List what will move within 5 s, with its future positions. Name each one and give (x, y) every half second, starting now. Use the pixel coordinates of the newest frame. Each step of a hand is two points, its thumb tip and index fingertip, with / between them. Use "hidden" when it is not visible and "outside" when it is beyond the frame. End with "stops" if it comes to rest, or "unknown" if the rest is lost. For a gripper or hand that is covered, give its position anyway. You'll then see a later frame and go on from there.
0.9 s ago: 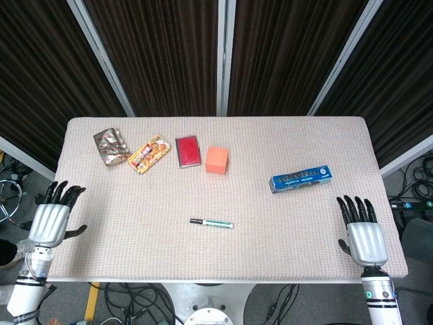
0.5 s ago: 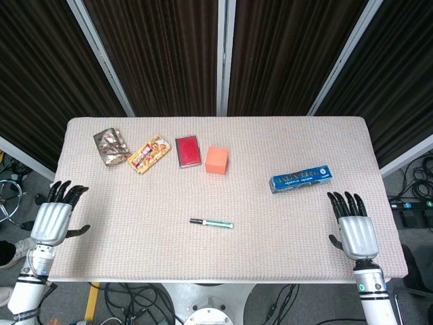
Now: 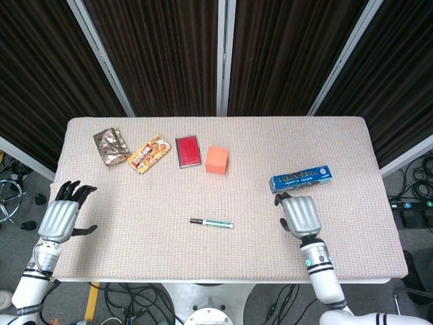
green and white marker body: (214, 223) (214, 223) (214, 223) (214, 223) (215, 223) (215, 223) (225, 201) (223, 188) (212, 182) (203, 181) (198, 180)
black marker cap: (196, 221) (196, 221) (196, 221) (196, 221) (197, 220) (196, 222) (205, 202) (203, 189) (191, 183) (183, 182) (177, 181)
left robot hand: (96, 227)/(96, 188) (94, 228)/(94, 190) (93, 229)/(93, 191) (92, 231)/(92, 193) (93, 232)/(93, 194) (93, 232)/(94, 194) (104, 218)/(104, 182) (137, 198)/(137, 171) (159, 191)/(160, 169) (165, 187)/(166, 170) (172, 186)/(171, 171)
right robot hand: (281, 219)/(276, 204) (239, 220)/(235, 205) (218, 223)/(215, 209) (218, 225)/(215, 214) (219, 225)/(216, 216) (219, 224)/(216, 215) (228, 203)/(226, 192) (225, 191)/(223, 179) (216, 186)/(212, 175) (207, 184)/(204, 174) (201, 183)/(198, 172)

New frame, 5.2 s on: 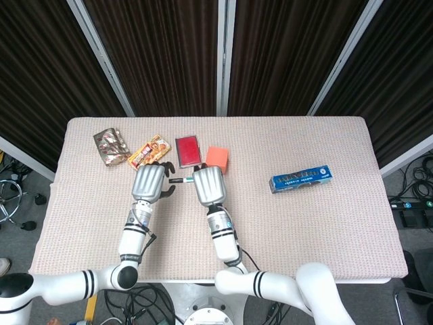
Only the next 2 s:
green and white marker body: (196, 179) (197, 179) (196, 180) (204, 181) (223, 193)
black marker cap: (176, 181) (177, 180) (175, 181) (171, 182) (158, 196)
left robot hand: (174, 187)/(173, 172) (173, 186)/(173, 174) (172, 183)/(171, 178) (168, 185)/(167, 180) (156, 199)/(155, 194)
right robot hand: (199, 183)/(196, 172) (200, 182)/(197, 171) (199, 183)/(196, 173) (207, 185)/(205, 174) (226, 196)/(224, 185)

